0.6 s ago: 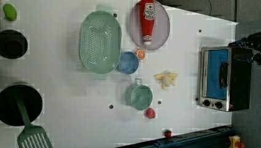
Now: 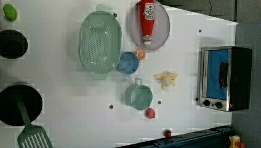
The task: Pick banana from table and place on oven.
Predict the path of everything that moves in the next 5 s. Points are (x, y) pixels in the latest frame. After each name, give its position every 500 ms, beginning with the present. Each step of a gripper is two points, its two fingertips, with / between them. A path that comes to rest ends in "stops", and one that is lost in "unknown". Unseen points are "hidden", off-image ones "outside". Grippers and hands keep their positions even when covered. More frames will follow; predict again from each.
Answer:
peeled banana plush toy: (167, 79) (167, 79) (167, 79) (167, 79) (167, 80) (168, 81) (172, 78) (189, 78) (214, 81) (240, 83) (252, 84)
robot gripper: outside outside outside (175, 73)/(185, 86) (167, 76)/(175, 87) (166, 77)/(172, 84) (173, 74)/(178, 79) (189, 74)/(194, 78) (216, 76)/(221, 81) (243, 78)/(248, 83) (253, 78)/(258, 83)

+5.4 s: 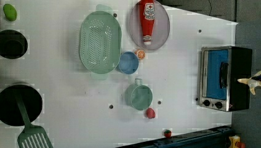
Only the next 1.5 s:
peeled banana plush toy: (252, 83) (246, 83) (242, 80) (239, 78)
robot gripper: (251, 77)/(257, 82) (249, 77)/(256, 85) (250, 75)/(259, 88) (250, 73)/(260, 90)

